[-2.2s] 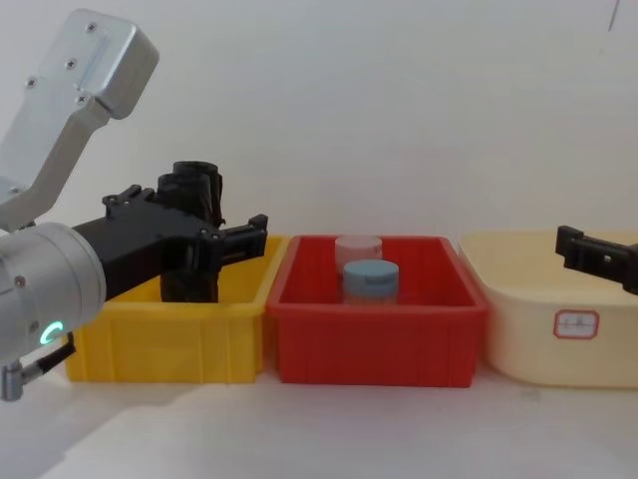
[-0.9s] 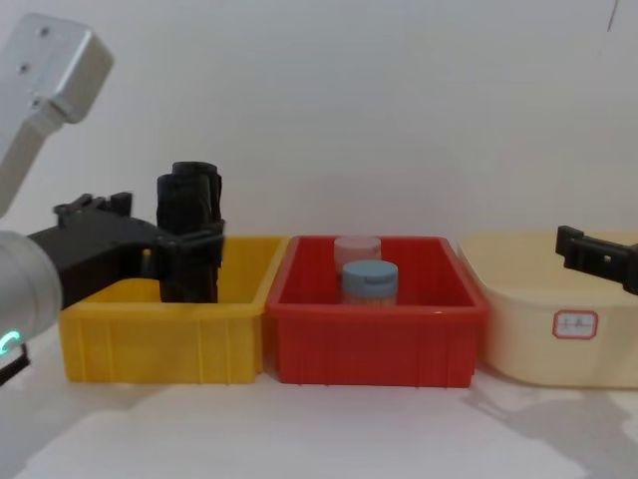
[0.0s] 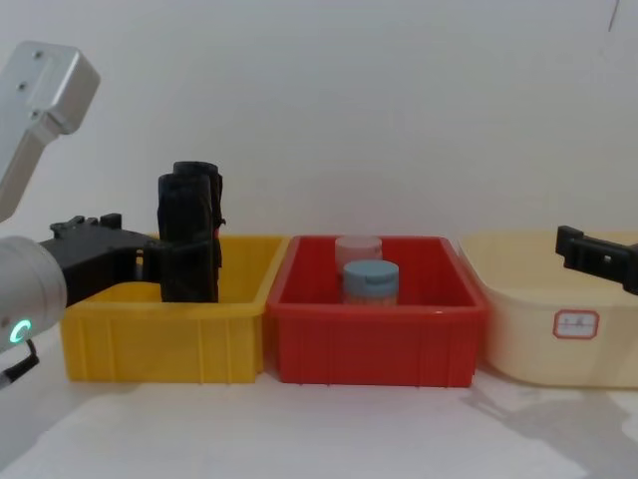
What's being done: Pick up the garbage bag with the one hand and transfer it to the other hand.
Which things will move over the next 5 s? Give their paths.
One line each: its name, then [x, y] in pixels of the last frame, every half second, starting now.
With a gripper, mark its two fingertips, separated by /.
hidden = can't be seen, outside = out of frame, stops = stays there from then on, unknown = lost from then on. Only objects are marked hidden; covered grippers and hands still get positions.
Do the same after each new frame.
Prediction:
black garbage bag roll: [188, 265] [188, 265] [188, 265] [194, 251] [219, 209] [285, 133] [380, 90] [464, 94] [508, 124] [545, 149] [547, 156]
robot's left gripper: [126, 221]/[208, 242] [137, 225]/[216, 240] [153, 220]/[227, 233] [178, 216]/[222, 224] [212, 166]/[242, 171] [284, 76]/[312, 79] [381, 20]/[411, 21] [502, 33]/[533, 35] [552, 78]/[583, 84] [561, 93]/[591, 100] [563, 98]/[593, 105]
robot's right gripper: [560, 233]/outside [560, 233]/outside [560, 233]/outside [560, 233]/outside [560, 233]/outside [560, 233]/outside [560, 233]/outside [560, 233]/outside [560, 233]/outside [560, 232]/outside [543, 196]/[635, 174]

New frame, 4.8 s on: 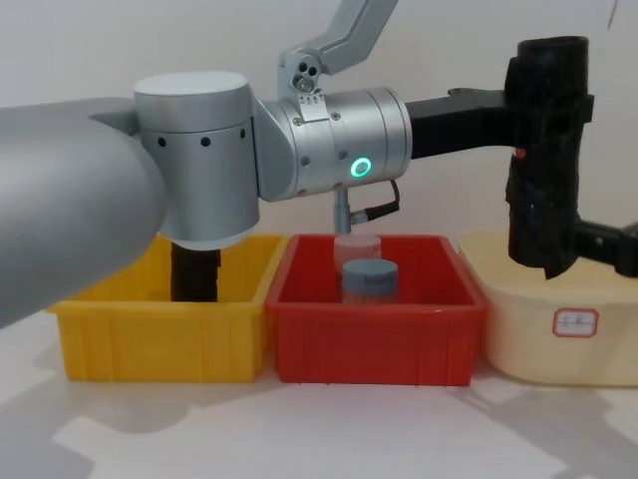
black garbage bag roll: [546, 155] [548, 157] [548, 158] [548, 158] [549, 157] [556, 150] [588, 148] [623, 157] hidden hidden hidden
robot's left gripper: [562, 97]/[592, 104] [563, 99]/[593, 106] [564, 99]/[594, 107] [564, 100]/[593, 107] [564, 100]/[593, 107] [562, 99]/[596, 107] [547, 95]/[615, 112] [541, 94]/[621, 114] [541, 94]/[621, 114] [541, 94]/[621, 114] [530, 99]/[610, 120]
robot's right gripper: [552, 215]/outside [531, 179]/[621, 155] [504, 188]/[588, 165] [484, 192]/[564, 170] [495, 194]/[545, 182] [505, 186]/[550, 177] [529, 178]/[575, 170] [621, 202]/outside outside outside outside

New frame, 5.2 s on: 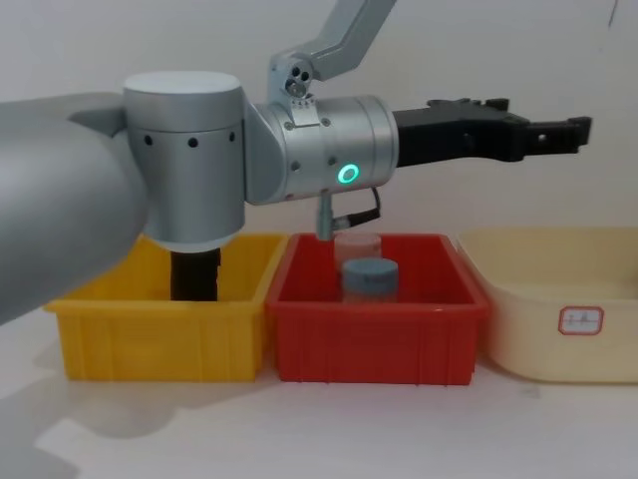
small jar with blue lid: [370, 306] [370, 306] [370, 306] [370, 306] [370, 306] [370, 306] [370, 306] [370, 306] [370, 306] [370, 306] [369, 293]
robot's left gripper: [512, 107]/[590, 129] [434, 126]/[508, 153] [342, 137]/[414, 167] [247, 154]/[320, 183] [201, 158]/[275, 187] [188, 159]/[263, 188] [184, 159]/[259, 188] stops
robot's right gripper: outside [564, 247]/[636, 229] [515, 254]/[588, 240] [485, 245]/[557, 232] [435, 241]/[506, 226] [380, 260]/[448, 238] [357, 259]/[422, 236] [352, 256]/[415, 235] [352, 262]/[414, 243] [341, 271]/[402, 252] [334, 284]/[388, 268]

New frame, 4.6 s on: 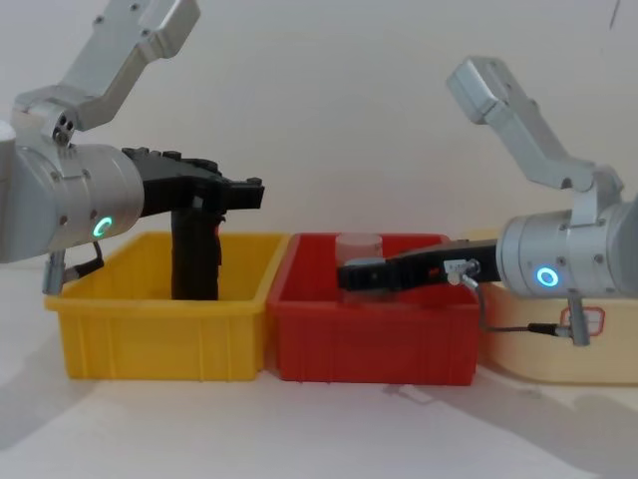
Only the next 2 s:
small jar with blue lid: [370, 306] [368, 289] [366, 272] [397, 239] [439, 205]
robot's right gripper: [339, 272]/[399, 254] [335, 286]/[384, 270] [338, 266]/[378, 254] [355, 200]/[397, 192] [440, 174]/[482, 170]

